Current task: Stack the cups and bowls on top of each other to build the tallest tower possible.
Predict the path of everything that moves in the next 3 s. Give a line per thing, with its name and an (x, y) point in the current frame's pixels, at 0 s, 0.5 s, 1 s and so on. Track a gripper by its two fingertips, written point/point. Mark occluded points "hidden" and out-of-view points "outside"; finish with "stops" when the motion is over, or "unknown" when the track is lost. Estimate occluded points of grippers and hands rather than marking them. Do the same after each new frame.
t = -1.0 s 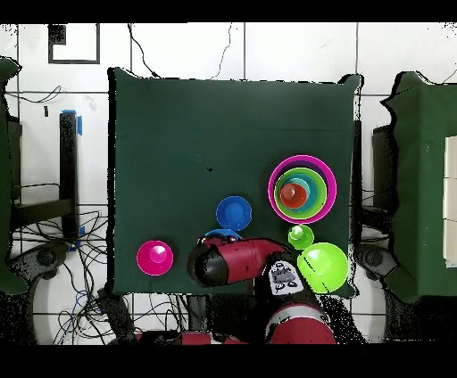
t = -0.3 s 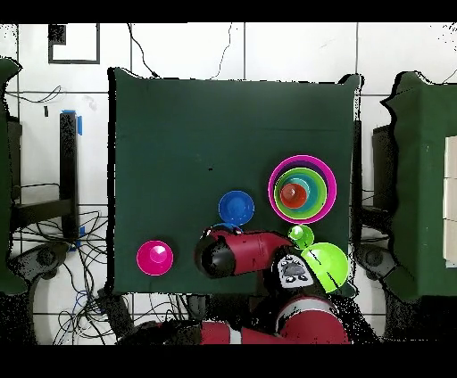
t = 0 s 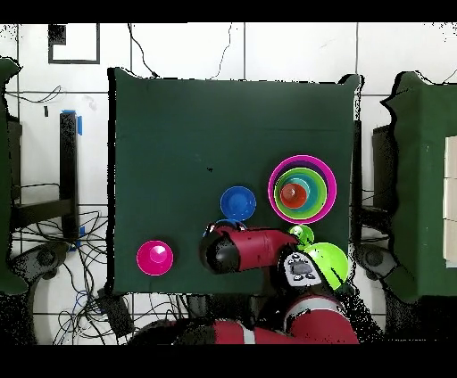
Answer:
dark blue cup: (238, 203) (241, 189) stops
light blue bowl: (227, 244) (231, 231) (231, 231) hidden hidden (231, 231) (231, 231)
robot gripper: (218, 237)/(235, 238) (224, 222)/(241, 224) (224, 221)/(241, 223) (224, 220)/(241, 223) (224, 220)/(241, 223) (218, 218)/(235, 220) (209, 215)/(227, 217)

